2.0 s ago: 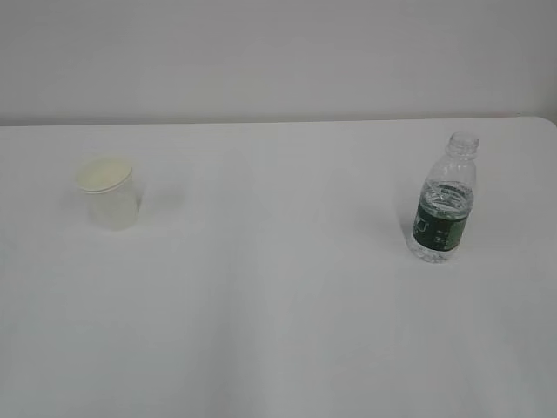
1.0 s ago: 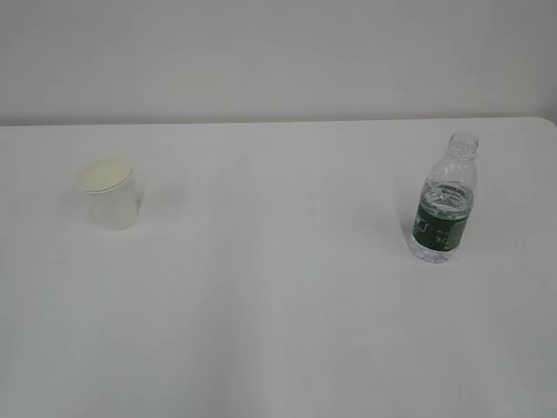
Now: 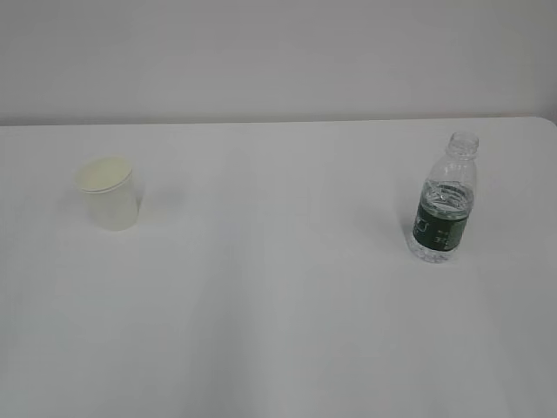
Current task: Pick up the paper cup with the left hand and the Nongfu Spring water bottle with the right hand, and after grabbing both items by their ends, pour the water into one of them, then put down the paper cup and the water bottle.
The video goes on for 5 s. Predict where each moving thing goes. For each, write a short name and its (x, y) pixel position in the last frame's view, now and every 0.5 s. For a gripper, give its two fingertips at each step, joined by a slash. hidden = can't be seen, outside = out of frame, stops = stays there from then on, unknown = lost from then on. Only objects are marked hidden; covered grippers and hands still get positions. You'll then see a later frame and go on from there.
robot's left gripper: outside outside outside outside outside outside outside/(37, 233) outside/(29, 250) outside/(40, 252) outside/(42, 248) (10, 271)/(57, 282)
robot's right gripper: outside outside outside outside outside (528, 160)/outside (517, 210)/outside (494, 254)/(550, 233) (483, 263)/(538, 242) (476, 286)/(528, 269) (469, 266)/(521, 251)

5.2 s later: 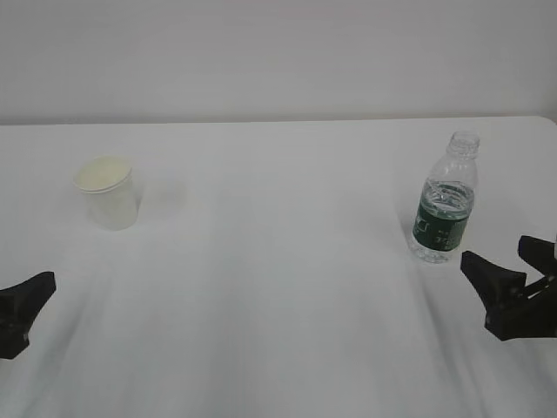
robot's left gripper: outside/(48, 278) (15, 241)/(63, 246) (32, 240)/(78, 244) (35, 230)/(81, 234) stops
robot's right gripper: (464, 262)/(514, 247) (453, 252)/(502, 238) (446, 240)/(494, 226) (442, 240)/(489, 229) (434, 247)/(478, 237) (426, 241)/(469, 232) (417, 235)/(460, 226) (413, 229)/(454, 220) (409, 216)/(450, 207) (408, 217)/(448, 208) (407, 217)/(439, 209)

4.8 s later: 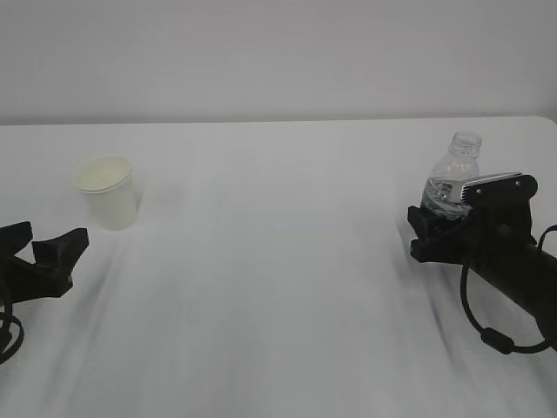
clear water bottle with green label: (447, 199) (442, 200) (451, 174) (454, 152) stops
robot's left gripper: (38, 230)/(84, 235) (38, 230)/(84, 235) (38, 230)/(84, 235) (58, 242)/(101, 248) (51, 211)/(93, 216) (66, 199)/(105, 205) (78, 226)/(115, 231) (89, 201)/(125, 206) (98, 193)/(132, 197) (105, 191)/(139, 196) (106, 183)/(140, 187)
robot's right gripper: (410, 216)/(443, 209) (405, 218)/(436, 209) (413, 186)/(446, 175) (416, 168)/(450, 156) (415, 172)/(449, 159) stops

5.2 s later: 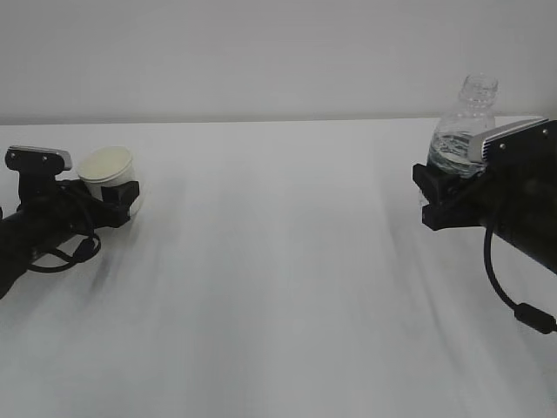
white paper cup: (111, 182) (130, 180) (150, 173) (171, 186) (204, 208) (251, 233) (284, 253) (293, 259) (294, 259) (295, 261) (301, 265)
clear water bottle with green label: (454, 151) (454, 151) (452, 152) (444, 157) (432, 169) (418, 183) (409, 190) (404, 188) (392, 179) (380, 171) (377, 169)
robot's left gripper: (108, 184)/(139, 187) (130, 180)/(157, 187) (153, 167)/(177, 178) (179, 182)/(196, 198) (211, 203)/(225, 224) (262, 228)/(273, 256) (292, 246)/(301, 282) (299, 250)/(308, 288) (300, 249)/(309, 287) (300, 250)/(309, 289) (310, 262)/(317, 303)
robot's right gripper: (415, 172)/(449, 160) (415, 172)/(449, 159) (412, 173)/(446, 160) (405, 177)/(437, 162) (393, 191)/(423, 173) (379, 209)/(406, 187) (372, 219)/(396, 193) (370, 217)/(393, 189) (359, 205)/(380, 173) (349, 194)/(367, 159) (349, 191)/(365, 154)

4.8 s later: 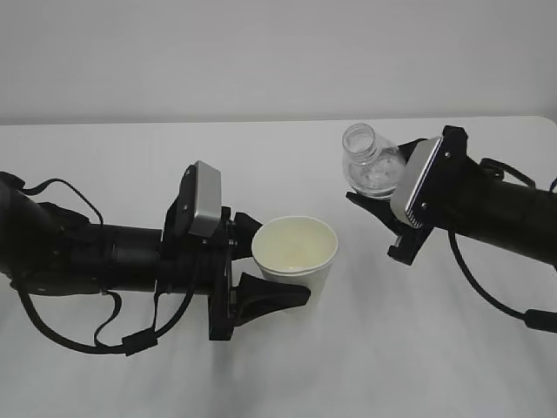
white paper cup: (295, 263) (307, 267) (307, 261) (308, 262) (309, 266) (309, 269) (313, 273) (322, 279) stops
clear water bottle with green label: (378, 170) (377, 169) (375, 167) (374, 163) stops
robot's left gripper: (301, 254)/(309, 294) (313, 259)/(322, 300) (312, 253)/(322, 293) (314, 253)/(324, 292) (315, 261)/(323, 302) (315, 261)/(323, 302) (324, 269)/(332, 312) stops
robot's right gripper: (349, 194)/(366, 158) (349, 190)/(364, 153) (348, 185)/(362, 146) (346, 178)/(360, 139) (349, 176)/(361, 136) (348, 171)/(360, 130) (349, 166)/(359, 126) (350, 163)/(359, 122) (351, 159)/(359, 119) stops

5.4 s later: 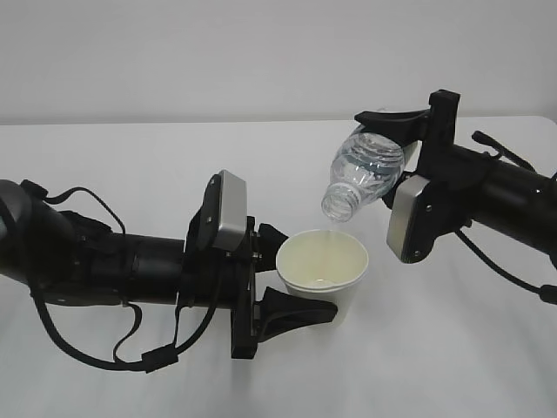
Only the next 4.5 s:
white paper cup: (322, 278) (321, 274) (321, 273) (322, 276) (322, 280) (322, 281) (322, 285) (322, 287) stops
robot's left gripper: (328, 269)/(336, 311) (327, 265)/(336, 306) (327, 264)/(336, 305) (328, 268)/(336, 310) (328, 271)/(336, 313) (328, 272)/(335, 314) (328, 274)/(335, 317) (328, 278)/(334, 321) stops

